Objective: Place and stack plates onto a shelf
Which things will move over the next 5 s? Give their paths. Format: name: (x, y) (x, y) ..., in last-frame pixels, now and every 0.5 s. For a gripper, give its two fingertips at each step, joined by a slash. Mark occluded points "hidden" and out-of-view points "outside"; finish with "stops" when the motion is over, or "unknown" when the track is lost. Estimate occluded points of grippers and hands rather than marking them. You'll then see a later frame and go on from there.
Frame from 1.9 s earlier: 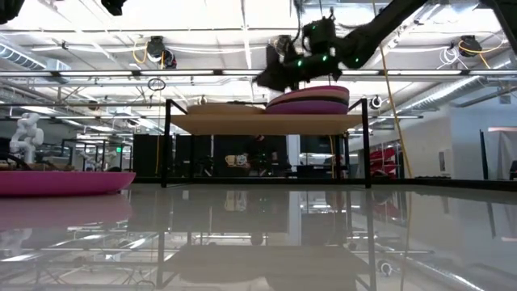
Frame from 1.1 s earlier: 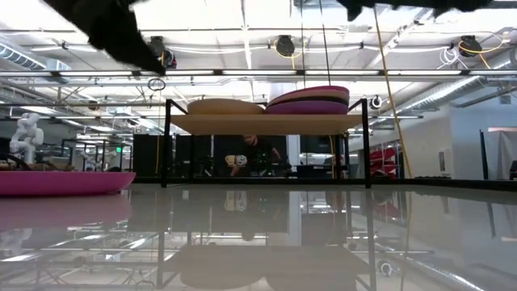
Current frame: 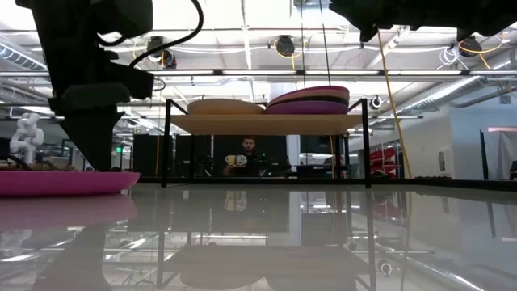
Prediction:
pink plate: (53, 183) (57, 183) (61, 183) (111, 125) (190, 28) (212, 66) (228, 96) (227, 104) stops
robot's left gripper: (100, 168)/(106, 171) (100, 166)/(104, 166) (91, 193)/(89, 201) (87, 142)/(86, 142) (173, 20)/(173, 20) (214, 58)/(213, 58) (222, 98)/(222, 99) (219, 85)/(217, 86) (196, 18)/(194, 13) (141, 5)/outside (147, 28)/(143, 19)
robot's right gripper: outside/(329, 5) (331, 0)/(328, 7) (330, 6)/(328, 13) (330, 3)/(327, 11) outside/(328, 7) outside/(328, 5) outside/(328, 7) (331, 1)/(328, 9) outside/(330, 7) outside/(341, 7) (352, 23)/(347, 31)

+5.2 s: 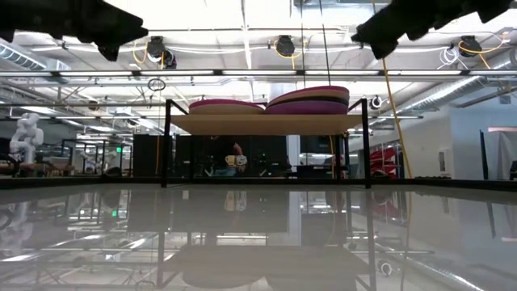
robot's left gripper: (148, 33)/(143, 24) (149, 27)/(142, 17) (148, 30)/(142, 20) (149, 35)/(143, 25) (146, 40)/(139, 30) (146, 43)/(139, 33) (143, 42)/(135, 31) (143, 42)/(135, 31) (145, 33)/(137, 22) (148, 39)/(142, 27) (151, 21)/(146, 9)
robot's right gripper: (357, 30)/(351, 38) (375, 40)/(367, 49) (378, 44)/(369, 52) (397, 57)/(387, 67) (410, 10)/(394, 27) (472, 112)/(447, 127) outside outside outside (345, 57)/(345, 57) (298, 29)/(298, 29)

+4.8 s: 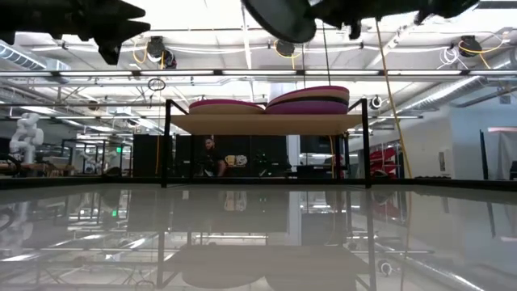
dark green plate: (276, 7) (244, 42) (227, 82) (230, 95) (228, 100) stops
purple plate: hidden hidden hidden hidden hidden hidden hidden hidden hidden (129, 58) (183, 70)
robot's left gripper: (151, 28)/(145, 16) (151, 21)/(146, 9) (151, 17)/(146, 5) (151, 11)/outside (153, 35)/(149, 25) (88, 98)/(71, 88) outside outside outside (148, 42)/(148, 41) (199, 23)/(199, 23)
robot's right gripper: (305, 12)/(305, 12) (261, 58)/(261, 58) (255, 91)/(255, 91) (255, 94)/(258, 96) (258, 15)/(260, 26) outside outside/(340, 6) (350, 1)/(344, 12) outside/(345, 10) outside/(345, 10) (348, 5)/(343, 16)

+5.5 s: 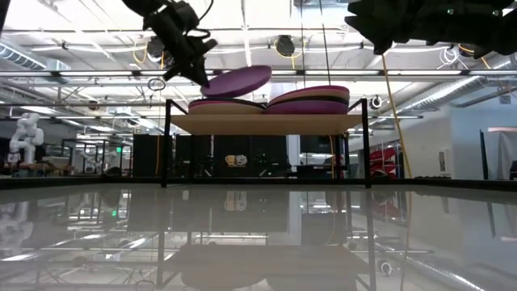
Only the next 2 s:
purple plate: (236, 82) (231, 89) (229, 101) stops
robot's left gripper: (209, 87)/(209, 87) (204, 91)/(207, 88) (197, 32)/(198, 26) outside (135, 33)/(132, 30)
robot's right gripper: (348, 8)/(343, 19) outside/(346, 3) (353, 3)/(348, 12) (370, 52)/(368, 57) (379, 86)/(376, 90)

